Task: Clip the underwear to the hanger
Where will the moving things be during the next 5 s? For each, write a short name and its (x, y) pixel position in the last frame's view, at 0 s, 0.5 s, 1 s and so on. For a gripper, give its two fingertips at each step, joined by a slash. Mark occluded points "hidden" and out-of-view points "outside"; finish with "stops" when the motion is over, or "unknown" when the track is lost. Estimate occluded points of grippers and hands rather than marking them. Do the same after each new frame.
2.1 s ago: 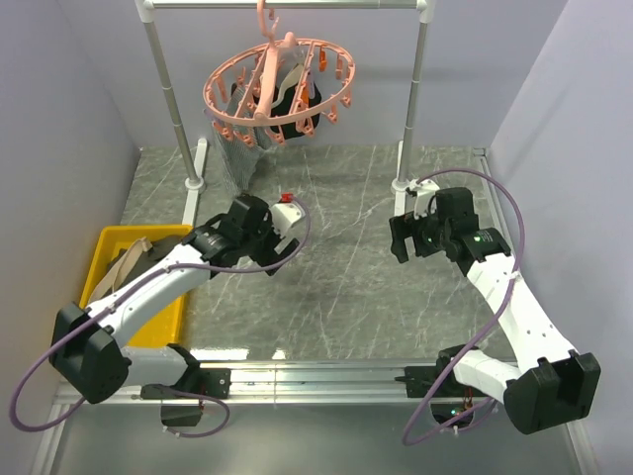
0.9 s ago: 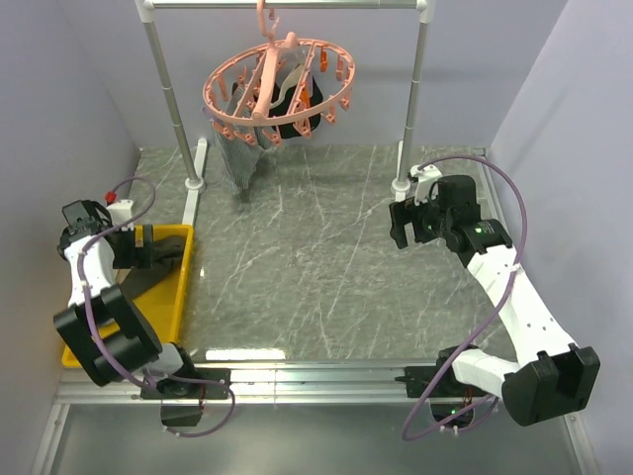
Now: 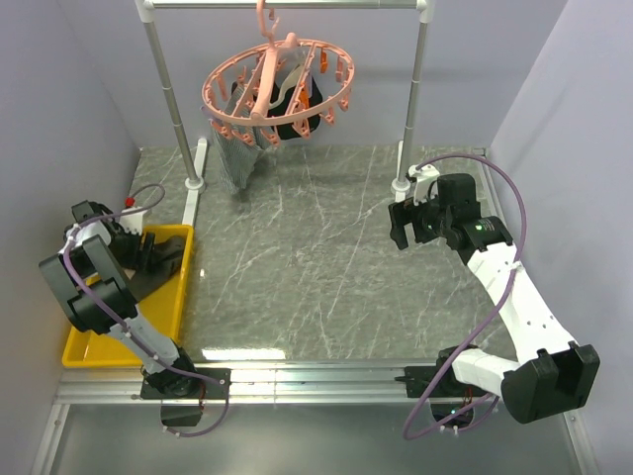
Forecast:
dark olive underwear with beige waistband: (136, 269) (187, 270) (243, 270) (299, 270) (308, 276) (308, 276) (308, 276) (308, 275) (310, 274) (305, 247) (306, 230)
robot's left gripper: (129, 265)/(150, 270) (135, 237)/(135, 237) (221, 213)/(221, 213) (303, 248)/(304, 249) (292, 236)/(307, 248) (243, 263)/(258, 285) (248, 296)/(249, 324) (267, 290)/(265, 314) (268, 296)/(268, 296) (244, 229)/(244, 229) (241, 201)/(241, 201)
robot's right gripper: (392, 234)/(422, 221) (391, 234)/(421, 221) (386, 233)/(414, 218) (385, 247)/(409, 233) (372, 251)/(391, 245) (332, 258)/(350, 255) (327, 254)/(339, 253) (329, 255)/(333, 255) (334, 254)/(334, 254) (357, 229)/(357, 229) (376, 215)/(376, 215)

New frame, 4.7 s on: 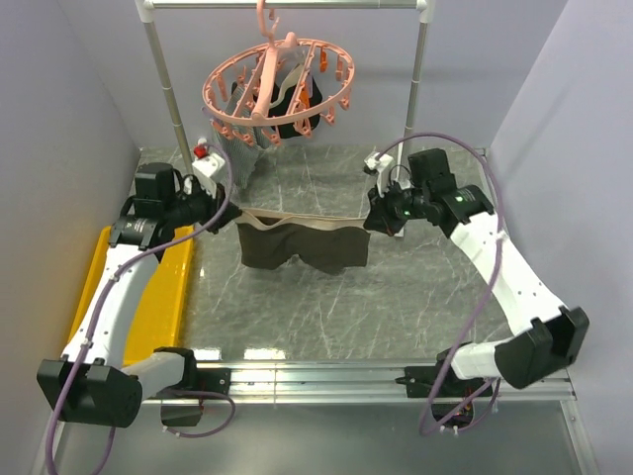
dark olive underwear with beige waistband: (302, 238) (309, 225) (305, 261) (301, 297) (296, 311) (297, 306) (282, 270) (266, 294) (265, 296) (265, 296) (284, 289)
robot's left gripper: (241, 211)/(241, 211) (241, 196)/(241, 196) (253, 271)/(253, 271) (278, 331)/(270, 348) (337, 295)/(326, 311) (357, 310)/(356, 311) (305, 229)/(305, 229) (251, 245)/(256, 251) (230, 234)/(249, 243) (222, 234)/(247, 246) (227, 246)/(245, 263)
robot's right gripper: (366, 225)/(366, 225) (377, 196)/(377, 196) (367, 258)/(367, 257) (379, 280)/(384, 264) (412, 249)/(425, 241) (422, 249)/(434, 246) (423, 250)/(435, 247) (408, 255)/(419, 250) (349, 291)/(359, 285) (327, 300)/(335, 297) (354, 276)/(354, 276)

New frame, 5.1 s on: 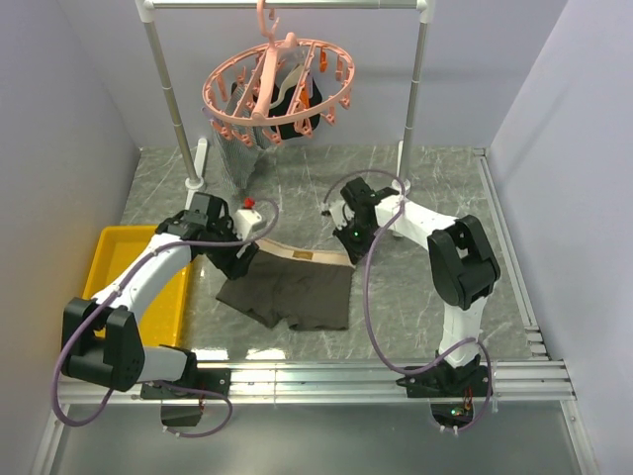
grey striped underwear: (239, 146) (239, 146) (239, 146) (239, 146) (239, 146) (239, 146) (239, 146) (239, 146) (239, 147) (236, 150) (226, 165)
black underwear with light waistband: (293, 103) (293, 103) (293, 103) (293, 103) (293, 103) (293, 103) (293, 103) (293, 103) (292, 103) (285, 104) (254, 108)
robot's left gripper: (231, 255)/(246, 273) (237, 269)/(249, 288) (238, 271)/(249, 289) (235, 258)/(251, 281) (203, 181)/(230, 181) (167, 122)/(185, 115) (183, 116)/(197, 112) (194, 119)/(205, 115) (201, 114)/(207, 112) (213, 114)/(213, 114) (215, 119)/(215, 119)
robot's right gripper: (353, 263)/(353, 263) (349, 242)/(362, 229) (347, 261)/(358, 252) (366, 204)/(388, 188) (352, 202)/(377, 177) (290, 214)/(309, 189) (247, 201)/(261, 181) (238, 193)/(251, 175) (236, 195)/(248, 177) (232, 181)/(241, 167) (221, 167)/(227, 158)

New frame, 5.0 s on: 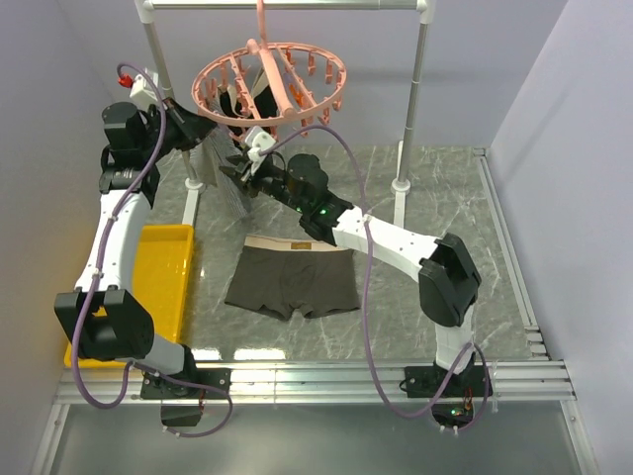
pink round clip hanger: (269, 85) (265, 85) (265, 84) (260, 82) (256, 81) (254, 80) (256, 79) (259, 79) (260, 80) (262, 80) (271, 86)
black underwear with light waistband: (251, 109) (247, 109) (246, 109) (240, 107) (236, 106) (232, 106) (232, 106) (235, 107) (235, 107) (241, 107) (260, 112)
robot's left gripper: (216, 121)/(216, 121) (215, 125)/(215, 125) (215, 127)/(215, 127) (204, 132)/(216, 128) (205, 129)/(219, 129) (208, 128)/(222, 127) (214, 127)/(226, 125) (214, 123)/(227, 120) (213, 120)/(225, 119) (220, 118)/(220, 118) (218, 113)/(218, 113)
robot's right gripper: (220, 167)/(226, 159) (222, 148)/(228, 141) (218, 142)/(227, 132) (222, 129)/(223, 128) (220, 134)/(222, 131) (219, 134)/(222, 131) (220, 134)/(223, 131) (220, 130)/(223, 127) (220, 130)/(223, 127) (221, 132)/(225, 128) (235, 182)/(245, 167)

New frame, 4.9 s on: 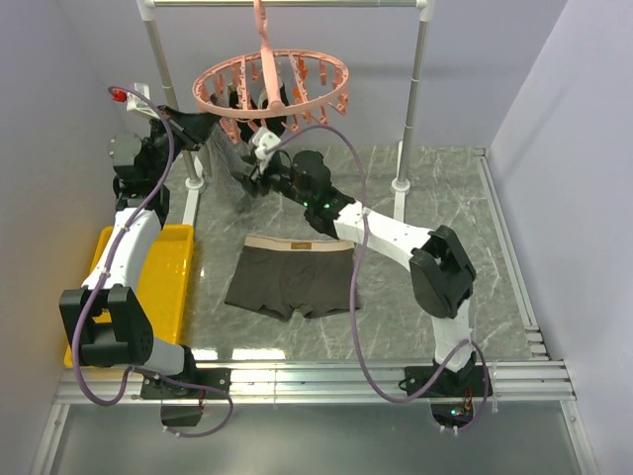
dark olive underwear with beige waistband: (295, 277) (295, 277) (295, 277) (295, 277) (294, 277) (294, 275) (290, 268) (273, 258) (255, 238) (270, 218) (267, 215)
black underwear with light waistband: (259, 112) (266, 115) (262, 112) (264, 114) (266, 112) (273, 113) (275, 114) (272, 112) (263, 115) (257, 112) (257, 111)
robot's left gripper: (218, 112)/(218, 112) (218, 113)/(218, 113) (217, 112)/(217, 112) (217, 112)/(217, 112) (217, 112)/(217, 112) (218, 115)/(218, 115) (217, 118)/(217, 118) (217, 120)/(217, 120) (219, 121)/(219, 121) (223, 124)/(223, 124) (224, 124)/(224, 124)
robot's right gripper: (231, 173)/(241, 158) (258, 233)/(268, 216) (258, 246)/(277, 227) (263, 253)/(284, 235) (263, 255)/(284, 237) (270, 249)/(270, 249) (267, 229)/(267, 229) (247, 216)/(247, 216) (243, 187)/(243, 187) (253, 171)/(253, 171) (251, 167)/(251, 167)

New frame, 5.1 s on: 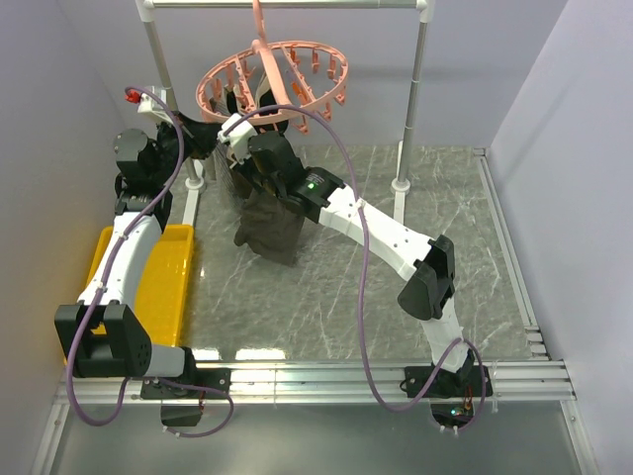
dark olive underwear with beige waistband: (267, 215) (266, 214) (269, 204) (266, 205) (265, 205) (265, 204) (256, 207) (254, 197) (245, 196) (244, 189) (241, 187)
pink round clip hanger: (272, 83) (271, 83) (275, 81) (271, 80) (273, 82) (275, 84) (284, 75) (280, 81) stops
grey striped underwear: (231, 158) (229, 158) (233, 158) (230, 158) (230, 159) (231, 160) (233, 149) (230, 139) (240, 141) stops
black underwear with light waistband: (257, 111) (256, 111) (257, 107) (253, 105) (253, 106) (253, 108) (266, 99) (265, 103) (276, 101) (282, 98) (292, 101)
robot's left gripper: (224, 124)/(224, 124) (224, 125)/(224, 125) (230, 128)/(230, 128) (229, 128)/(232, 128) (225, 126)/(233, 126) (217, 118)/(235, 119) (192, 128)/(212, 127) (194, 166)/(213, 170) (222, 204)/(244, 218) (242, 207)/(266, 220) (238, 189)/(253, 194)
robot's right gripper: (251, 167)/(251, 167) (256, 161)/(256, 161) (254, 149)/(254, 149) (254, 149)/(254, 149) (253, 148)/(253, 148) (249, 151)/(249, 151) (238, 179)/(258, 158) (262, 219)/(284, 190) (304, 223)/(325, 216) (292, 206)/(311, 205) (283, 191)/(301, 194)

